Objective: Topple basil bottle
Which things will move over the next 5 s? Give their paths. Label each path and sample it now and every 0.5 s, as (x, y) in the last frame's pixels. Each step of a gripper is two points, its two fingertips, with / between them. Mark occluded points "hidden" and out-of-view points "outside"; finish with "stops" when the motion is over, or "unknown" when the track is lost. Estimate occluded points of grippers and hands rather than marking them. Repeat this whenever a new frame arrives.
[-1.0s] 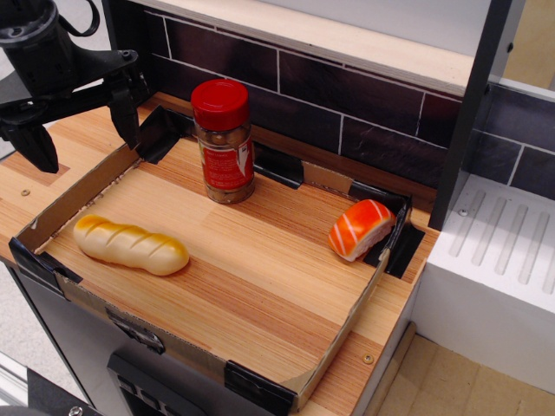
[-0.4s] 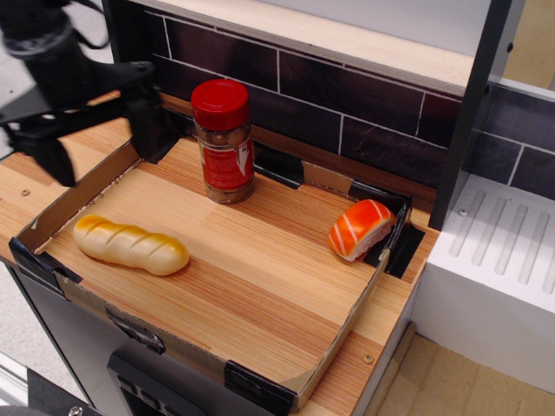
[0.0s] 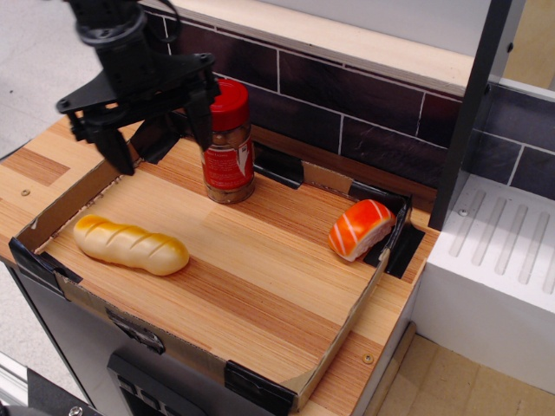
basil bottle with red cap: (225, 143) (225, 143) (225, 143) (223, 140) (218, 137) (194, 131) (198, 143) (203, 155) (213, 178) (212, 174) (217, 186)
black robot gripper: (128, 173)/(206, 148) (169, 152)/(242, 126) (187, 132)/(258, 104) (189, 128)/(257, 102) (186, 124)/(248, 99) (165, 128)/(224, 100) (179, 156)/(239, 127) (194, 184)/(254, 154) (213, 225)/(271, 198) (213, 211)/(269, 181) (213, 208)/(271, 176)

